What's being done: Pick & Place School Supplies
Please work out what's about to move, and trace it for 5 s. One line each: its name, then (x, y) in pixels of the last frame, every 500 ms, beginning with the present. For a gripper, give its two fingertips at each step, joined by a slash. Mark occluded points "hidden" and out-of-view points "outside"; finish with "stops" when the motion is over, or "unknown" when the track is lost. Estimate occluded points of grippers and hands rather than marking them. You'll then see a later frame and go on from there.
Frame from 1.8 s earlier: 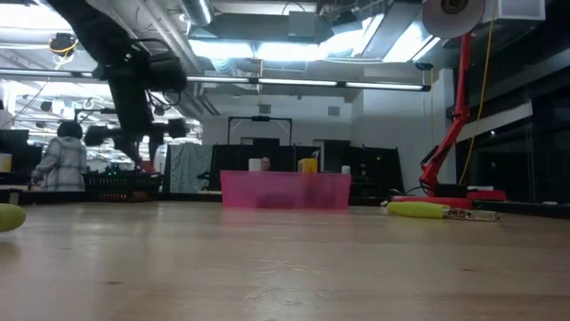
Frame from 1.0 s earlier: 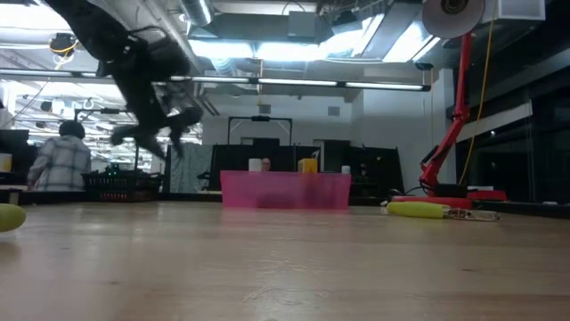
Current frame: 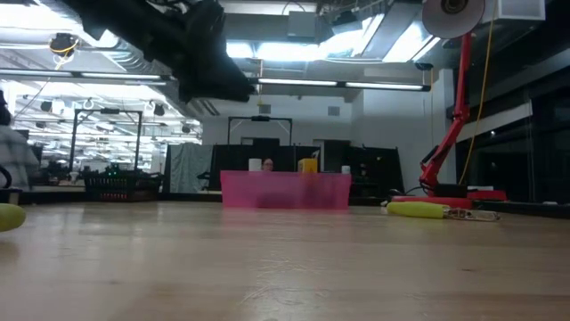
can opener with yellow-green handles: (436, 211) (436, 211) (436, 211) (436, 211) (434, 211) (430, 211) (428, 210) (428, 210) (428, 210) (426, 210) (364, 156)
robot's left gripper: (250, 100)/(255, 93) (225, 78)/(229, 71) (210, 62)/(213, 54) (208, 59)/(211, 49) (211, 54)/(214, 43) (211, 54)/(214, 43) (209, 52)/(211, 41) (198, 60)/(201, 50) (188, 84)/(190, 77) (196, 72)/(197, 64) (195, 72)/(198, 62)
robot's right gripper: outside (415, 77)/(422, 82) (474, 186)/(480, 187) (495, 204)/(510, 202) (492, 224)/(509, 225) (476, 220)/(478, 220) (434, 173)/(435, 174) (427, 169)/(438, 175) (430, 209)/(451, 209) (433, 219)/(455, 221) (370, 171)/(379, 184)

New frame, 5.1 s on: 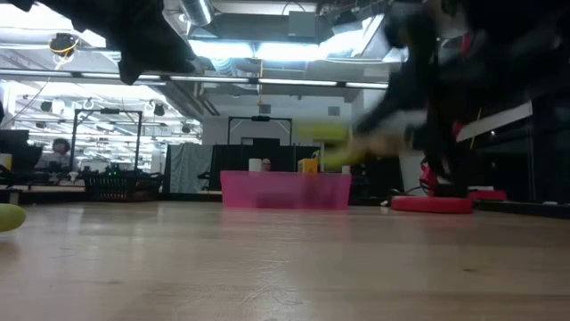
can opener with yellow-green handles: (349, 143) (298, 12) (281, 3) (258, 2) hidden hidden (27, 25) hidden hidden hidden hidden
robot's left gripper: (194, 70)/(196, 59) outside outside outside outside outside (56, 10)/outside outside outside outside outside
robot's right gripper: (356, 139)/(365, 158) outside/(301, 20) outside outside outside outside outside outside outside outside outside

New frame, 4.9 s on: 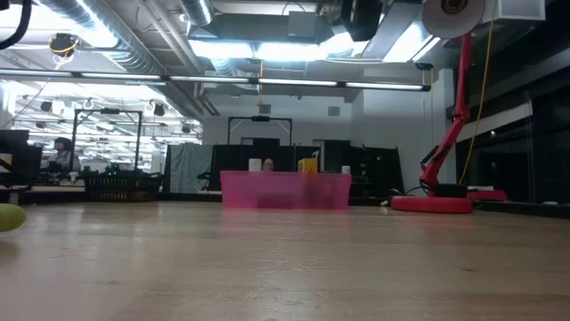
rounded yellow-green object: (9, 218) (9, 218) (9, 218) (6, 191) (6, 136) (16, 4) hidden hidden hidden hidden hidden

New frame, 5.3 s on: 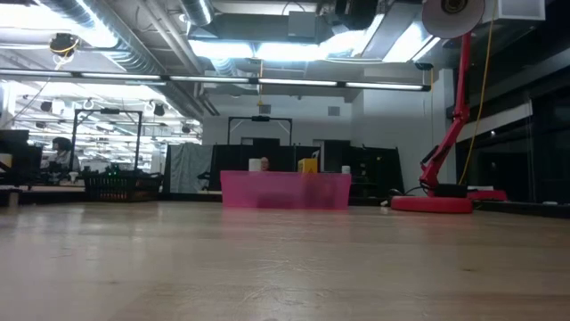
robot's left gripper: outside outside (166, 55)/(166, 55) (138, 66)/(138, 66) (139, 89)/(139, 89) (143, 107)/(142, 106) stops
robot's right gripper: outside outside outside outside outside outside outside outside outside/(472, 2) (479, 33)/(461, 51) (478, 55)/(462, 69)

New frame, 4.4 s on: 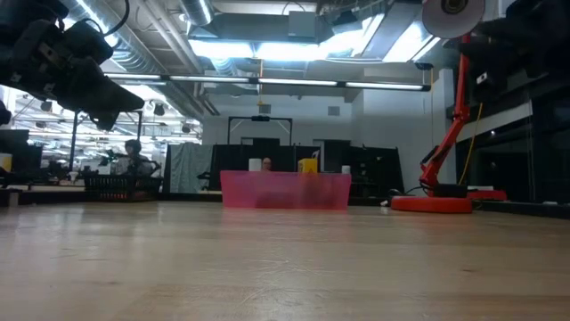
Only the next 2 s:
robot's right gripper: (481, 24)/(462, 43) (479, 50)/(463, 65) (475, 77)/(460, 87) (470, 80)/(457, 89) (470, 80)/(458, 89)

